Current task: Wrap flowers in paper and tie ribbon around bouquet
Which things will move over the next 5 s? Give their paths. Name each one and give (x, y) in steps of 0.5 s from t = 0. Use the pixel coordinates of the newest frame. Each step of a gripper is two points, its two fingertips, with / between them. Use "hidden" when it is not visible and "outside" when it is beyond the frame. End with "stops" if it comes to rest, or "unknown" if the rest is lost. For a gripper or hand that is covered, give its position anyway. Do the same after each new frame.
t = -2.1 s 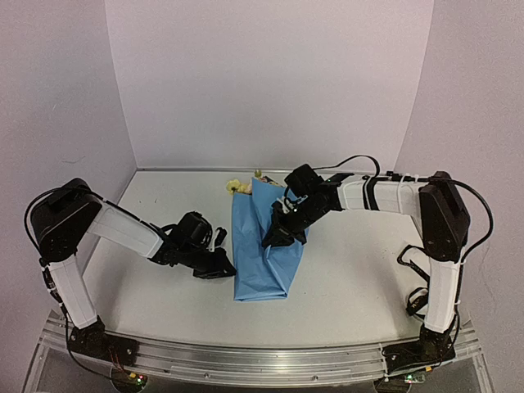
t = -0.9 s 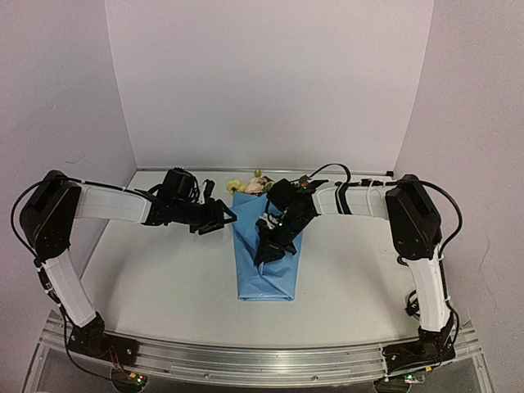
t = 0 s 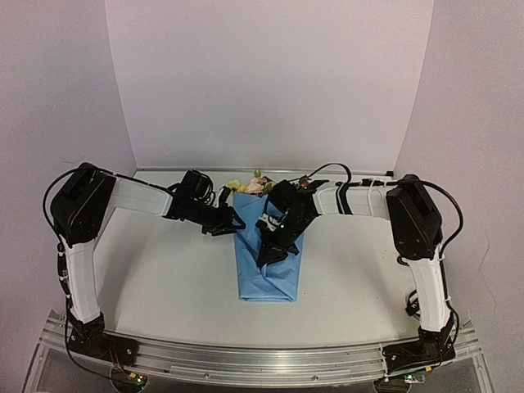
left gripper: (246, 225)/(245, 229) (243, 228)/(242, 231) (240, 220)/(239, 223) (236, 221)/(236, 224) (235, 221)/(235, 225) (238, 219)/(237, 222) (241, 208)/(240, 211) (251, 250)/(250, 254) (253, 278)/(251, 282) stops
right gripper: (256, 264)/(260, 267) (259, 268)/(269, 270) (273, 275)/(285, 280) (273, 280)/(281, 284) (270, 283)/(275, 287) (266, 287)/(269, 290) (267, 291)/(269, 294) (266, 292)/(269, 296) (264, 291)/(267, 294) (269, 276)/(272, 279) (278, 254)/(280, 258)

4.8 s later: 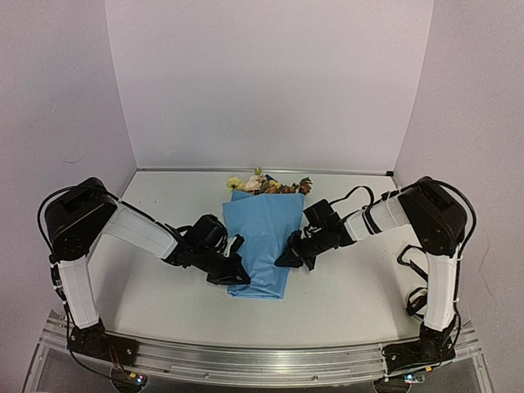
left gripper: (251, 280)/(249, 284) (251, 280)/(249, 284) (251, 280)/(249, 284) (251, 280)/(249, 284) (249, 277)/(247, 281) (244, 277)/(242, 281) (237, 289)/(235, 293) (237, 292)/(235, 296) (237, 282)/(236, 286) (236, 276)/(235, 280) (240, 250)/(239, 254)
right gripper: (274, 263)/(277, 266) (282, 242)/(285, 245) (292, 221)/(293, 224) (303, 211)/(305, 214) (289, 226)/(291, 229) (259, 259)/(261, 262) (246, 277)/(249, 280) (246, 277)/(248, 280) (246, 277)/(249, 280) (248, 272)/(251, 275) (266, 266)/(270, 270)

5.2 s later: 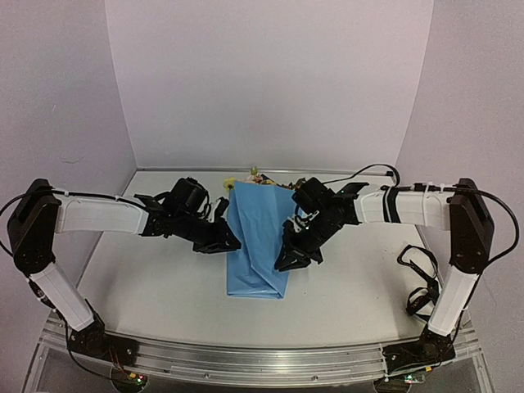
black printed ribbon: (420, 286) (420, 286) (420, 286) (420, 286) (420, 286) (420, 286) (420, 286) (420, 286) (419, 285) (398, 275) (373, 268)
left gripper: (241, 245)/(240, 249) (244, 245)/(243, 249) (250, 270)/(249, 274) (249, 276)/(247, 280) (251, 269)/(249, 272) (255, 251)/(253, 255) (258, 242)/(257, 245) (259, 240)/(259, 244) (260, 238)/(259, 242) (263, 232)/(262, 236) (270, 225)/(268, 231)
right gripper: (274, 267)/(278, 271) (252, 282)/(255, 286) (264, 290)/(268, 293) (273, 290)/(278, 294) (296, 279)/(305, 284) (348, 268)/(367, 276) (389, 256)/(410, 266) (392, 249)/(407, 258) (391, 253)/(398, 257) (355, 234)/(358, 236) (324, 220)/(328, 223)

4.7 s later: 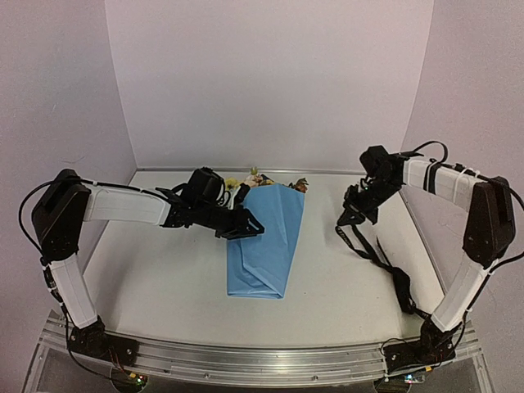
black printed ribbon: (387, 270) (365, 267) (343, 264) (324, 262) (324, 263) (322, 262) (319, 262) (317, 261) (309, 244) (287, 188) (305, 235)
left gripper: (264, 229)/(263, 233) (272, 224)/(271, 230) (280, 218)/(279, 227) (286, 213)/(286, 224) (286, 217)/(285, 222) (283, 220)/(282, 224) (279, 223)/(278, 227) (274, 227)/(273, 231) (252, 201)/(251, 205) (172, 120)/(174, 125) (234, 173)/(233, 180)
right gripper: (337, 223)/(340, 226) (318, 218)/(321, 222) (299, 214)/(303, 217) (286, 211)/(291, 216) (304, 225)/(318, 231) (315, 236)/(330, 243) (323, 248)/(335, 253) (331, 260)/(341, 263) (346, 234)/(350, 236) (381, 174)/(385, 178) (378, 199)/(382, 203)

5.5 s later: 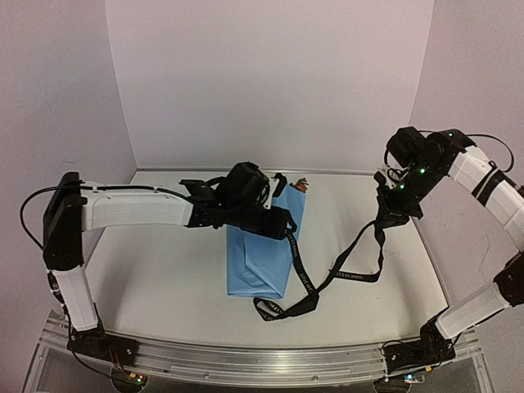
black printed ribbon: (323, 281) (325, 281) (323, 280) (311, 269) (286, 244) (283, 217) (264, 271) (265, 276) (266, 281) stops
left gripper: (296, 226)/(292, 234) (295, 244)/(291, 246) (284, 244)/(280, 245) (236, 223)/(232, 223) (116, 198)/(112, 200) (102, 196)/(98, 199) (86, 229)/(82, 232) (101, 220)/(81, 239) (125, 210)/(90, 241) (179, 213)/(144, 235) (228, 230)/(201, 241)
right gripper: (375, 224)/(380, 228) (386, 234)/(391, 238) (387, 236)/(392, 240) (396, 232)/(400, 236) (421, 191)/(425, 194) (427, 165)/(432, 170) (391, 264)/(403, 257) (371, 260)/(387, 260) (346, 255)/(365, 261) (314, 250)/(329, 256) (294, 249)/(304, 253)

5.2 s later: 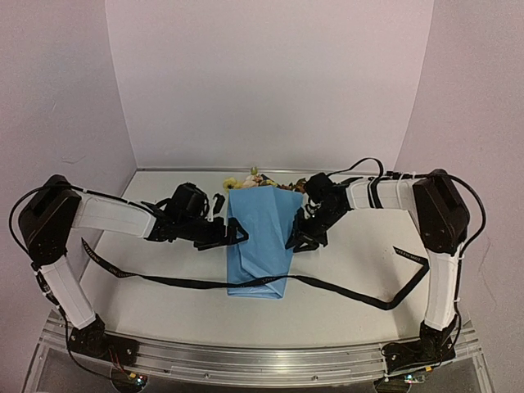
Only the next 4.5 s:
black printed ribbon: (266, 281) (266, 281) (266, 281) (267, 281) (268, 283) (269, 288) (269, 293) stops
left gripper: (248, 237)/(224, 244) (247, 242)/(224, 248) (245, 247)/(224, 252) (243, 250)/(225, 254) (241, 251)/(229, 255) (242, 249)/(235, 252) (244, 246)/(238, 249) (245, 245)/(241, 249) (246, 244)/(243, 248) (247, 244)/(245, 248)
right gripper: (286, 248)/(294, 252) (283, 249)/(292, 253) (281, 250)/(289, 253) (282, 258)/(291, 261) (283, 270)/(294, 273) (286, 285)/(296, 285) (293, 293)/(300, 293) (300, 293)/(307, 294) (308, 292)/(314, 294) (312, 292)/(318, 295)

